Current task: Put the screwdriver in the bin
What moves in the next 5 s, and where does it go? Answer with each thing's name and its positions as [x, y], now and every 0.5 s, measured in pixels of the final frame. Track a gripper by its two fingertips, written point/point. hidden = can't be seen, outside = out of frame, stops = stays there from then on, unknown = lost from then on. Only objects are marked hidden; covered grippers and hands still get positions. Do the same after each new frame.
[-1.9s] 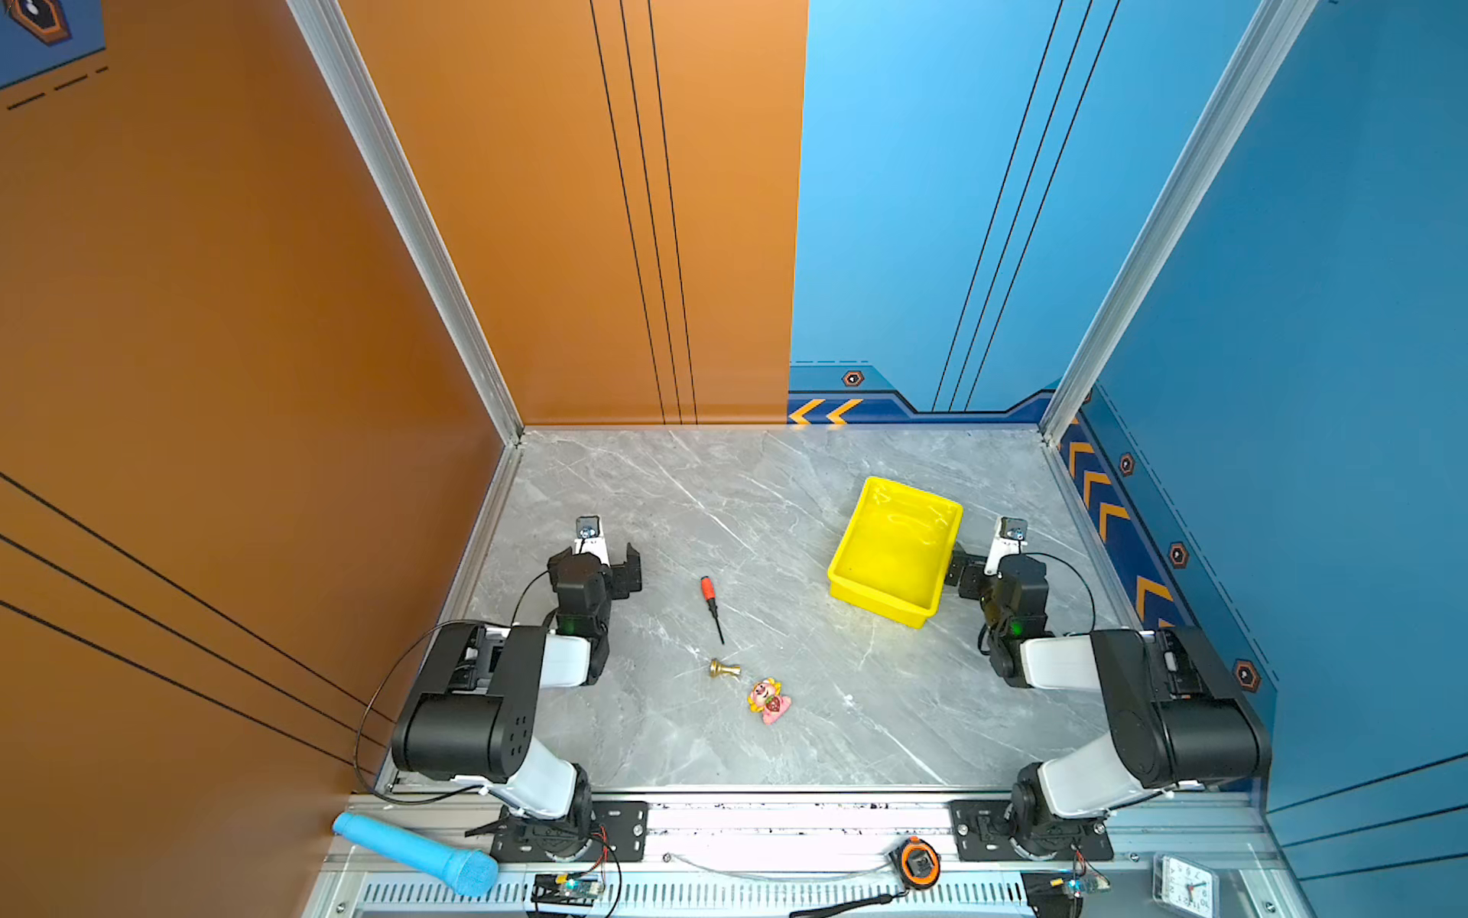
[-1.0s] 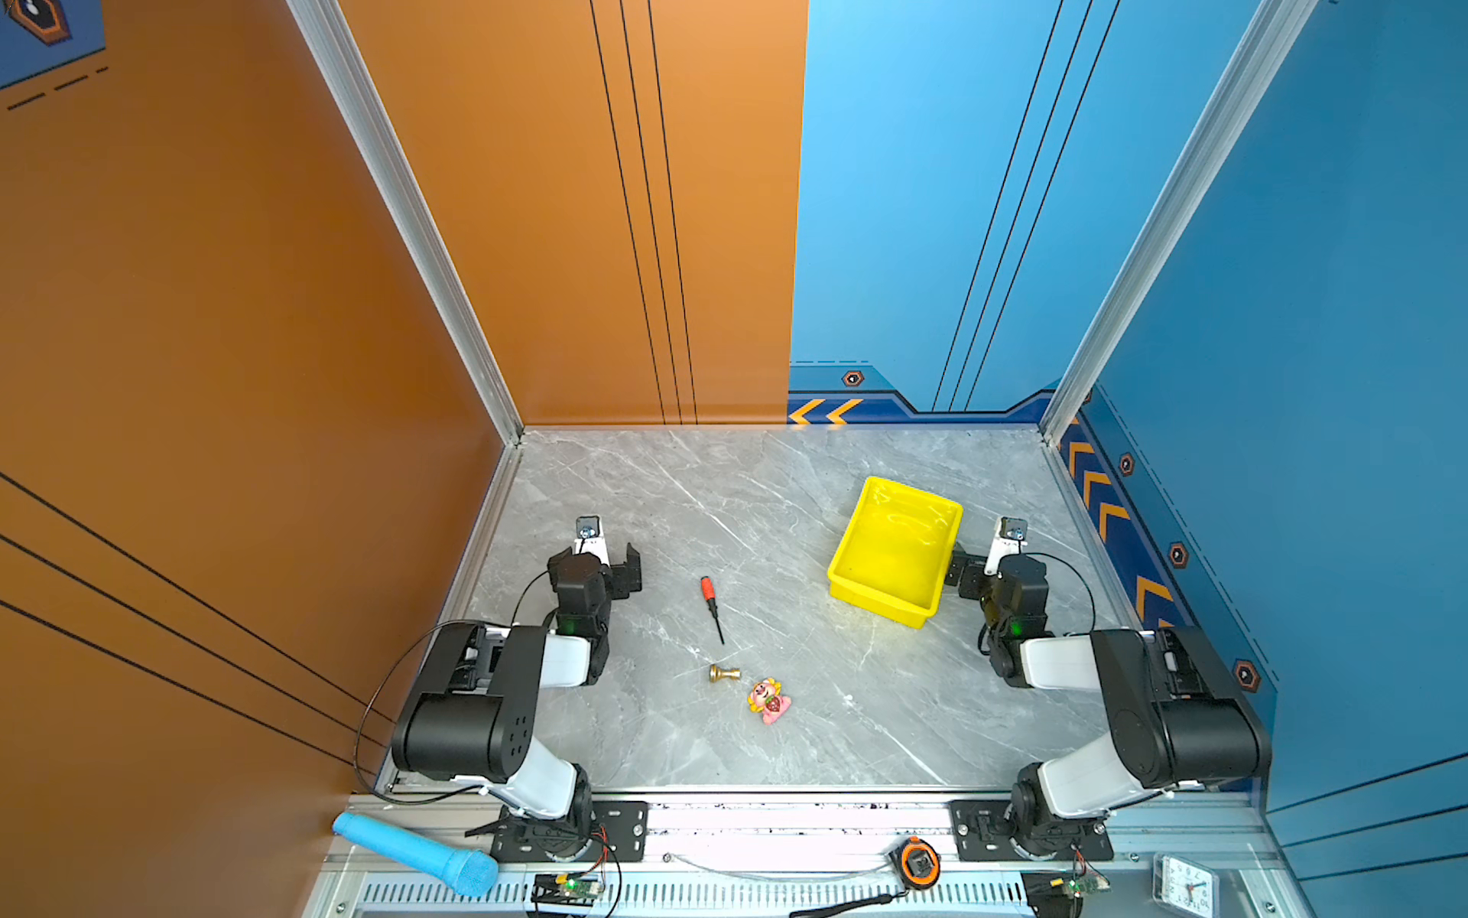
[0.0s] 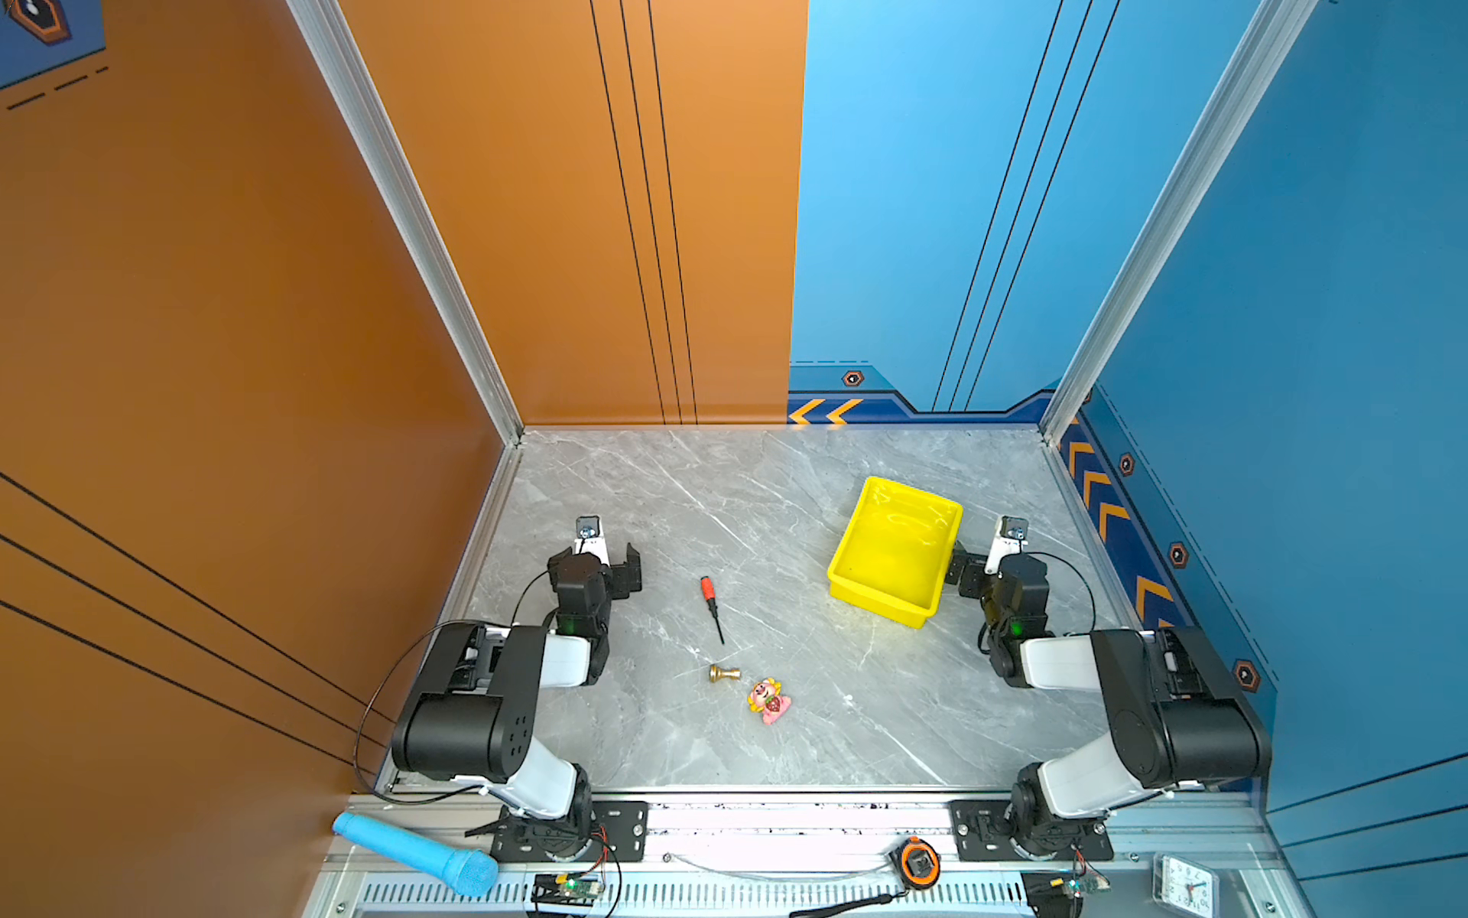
red-handled screwdriver: [711, 606] [711, 606] [711, 606] [711, 606] [711, 606] [711, 606] [713, 606] [719, 598] [769, 569] [807, 549] [815, 546]
left gripper: [631, 544]/[569, 546] [622, 530]/[557, 532] [646, 548]/[583, 550] [715, 573]/[657, 567] [739, 582]/[683, 580] [727, 588]/[690, 587] [713, 590]/[700, 590] [723, 582]/[707, 582] [775, 552]/[759, 552] [813, 528]/[797, 528] [820, 526]/[802, 524]
right gripper: [957, 546]/[1018, 551] [966, 526]/[1030, 532] [953, 542]/[1017, 550] [906, 580]/[969, 582] [884, 577]/[946, 575] [875, 571]/[937, 569] [876, 567]/[938, 565] [888, 555]/[917, 580] [843, 552]/[873, 578] [803, 549]/[833, 571] [803, 544]/[818, 557]

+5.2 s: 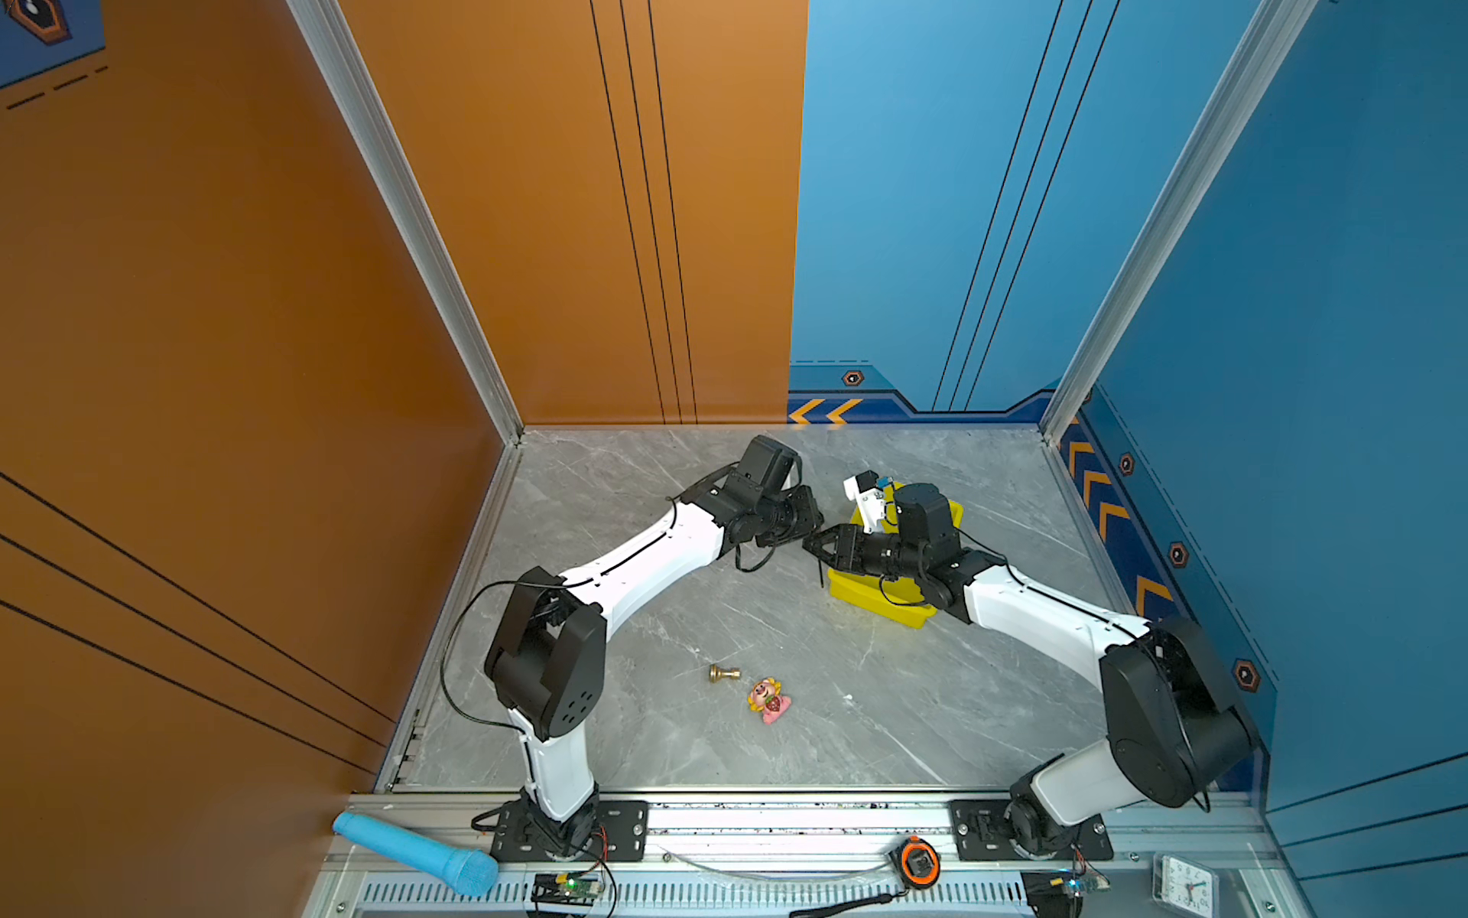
red-handled screwdriver: [817, 546] [821, 546] [884, 535] [891, 534] [880, 535] stops
left gripper: [821, 526]/[803, 523] [826, 521]/[794, 516] [803, 506]/[759, 492] [764, 516]/[714, 499] [729, 528]/[676, 513] [720, 530]/[665, 516] [716, 531]/[660, 518] [704, 535]/[647, 523] [693, 539]/[633, 531] [652, 553]/[590, 551] [622, 575]/[555, 578]
right gripper: [805, 542]/[814, 551] [810, 542]/[817, 549] [875, 536]/[883, 543] [882, 537]/[893, 542] [871, 536]/[884, 541] [867, 542]/[882, 547] [865, 539]/[888, 547] [865, 526]/[899, 537] [869, 514]/[912, 526] [913, 511]/[971, 522] [971, 549]/[1034, 563]

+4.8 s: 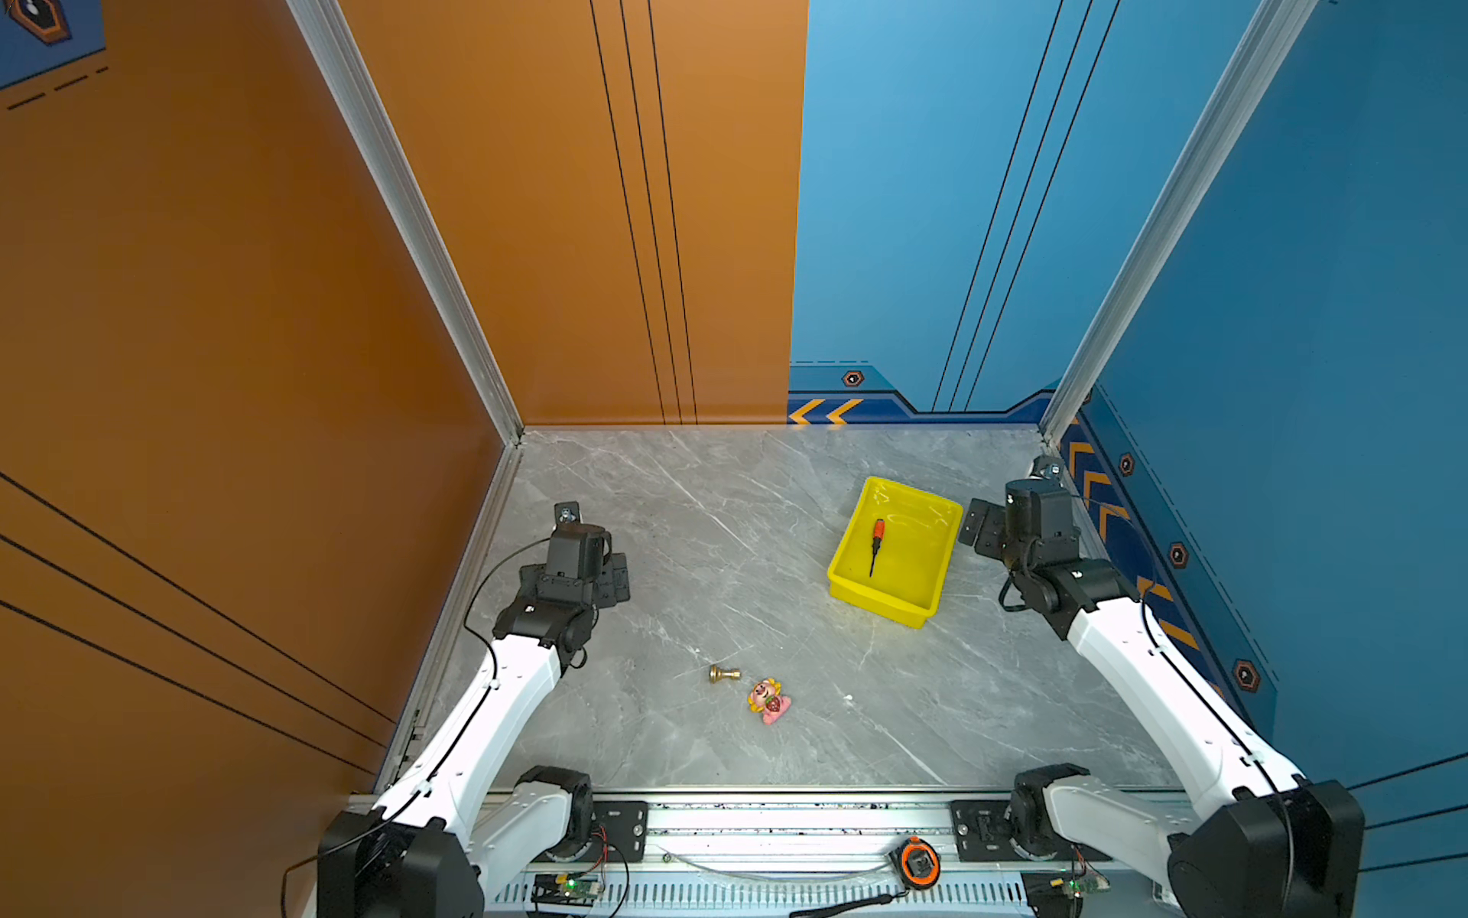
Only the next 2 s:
left gripper: [626, 562]/[562, 565] [615, 595]/[545, 597] [615, 589]/[546, 591] [621, 569]/[555, 572] [626, 551]/[564, 555]
right gripper: [966, 523]/[1028, 537] [979, 586]/[1043, 602] [969, 594]/[1035, 603] [958, 574]/[1023, 579] [952, 551]/[1014, 555]

